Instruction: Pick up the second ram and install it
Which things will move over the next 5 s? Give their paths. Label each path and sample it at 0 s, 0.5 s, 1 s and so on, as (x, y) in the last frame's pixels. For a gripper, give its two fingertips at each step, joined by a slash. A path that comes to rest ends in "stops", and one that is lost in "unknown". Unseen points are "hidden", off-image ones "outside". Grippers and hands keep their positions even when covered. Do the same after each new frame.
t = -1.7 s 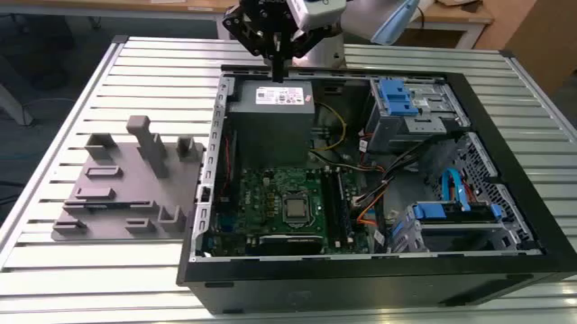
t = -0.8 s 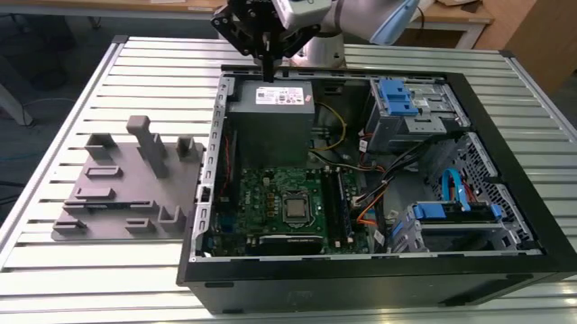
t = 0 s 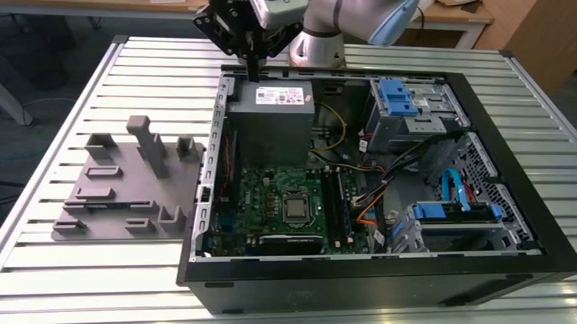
gripper: (253, 80)/(253, 80) (242, 80)/(242, 80) (234, 80)/(234, 80) (228, 79)/(228, 79) (223, 79)/(223, 79) (217, 79)/(217, 79) (210, 79)/(210, 79) (202, 79)/(202, 79) (196, 79)/(196, 79) (192, 79)/(192, 79) (188, 80)/(188, 80)

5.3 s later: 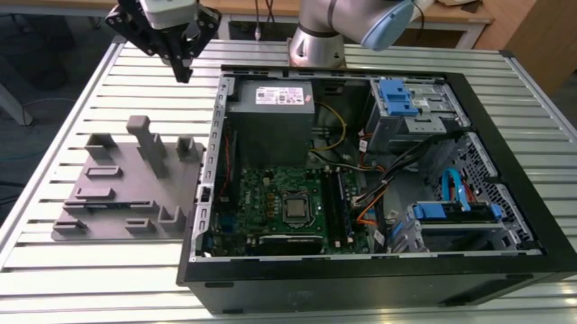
gripper: (185, 81)/(185, 81) (179, 84)/(179, 84) (174, 90)/(174, 90) (171, 96)/(171, 96) (168, 103)/(168, 103) (166, 110)/(166, 110) (164, 117)/(164, 117) (163, 123)/(163, 123) (161, 129)/(161, 129) (161, 135)/(161, 135) (161, 142)/(161, 142)

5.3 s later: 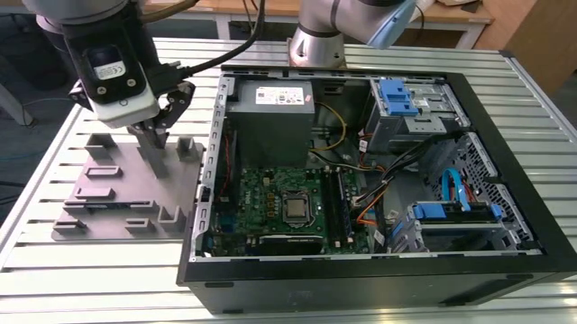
gripper: (161, 146)/(161, 146) (149, 150)/(149, 150) (137, 154)/(137, 154) (129, 158)/(129, 158) (126, 162)/(126, 162) (125, 166)/(125, 166) (126, 169)/(126, 169) (128, 173)/(128, 173) (130, 176)/(130, 176) (131, 180)/(131, 180) (133, 183)/(133, 183)

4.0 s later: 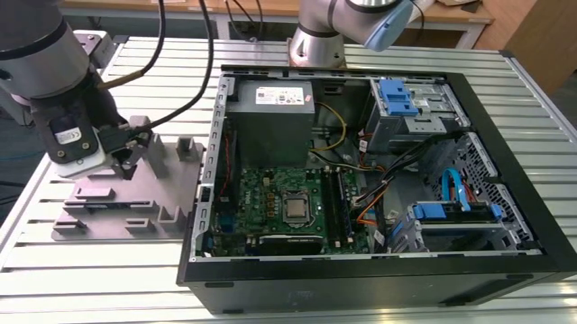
gripper: (130, 176)/(130, 176) (131, 180)/(131, 180) (133, 183)/(133, 183) (132, 186)/(132, 186) (122, 189)/(122, 189) (112, 192)/(112, 192) (112, 195)/(112, 195) stops

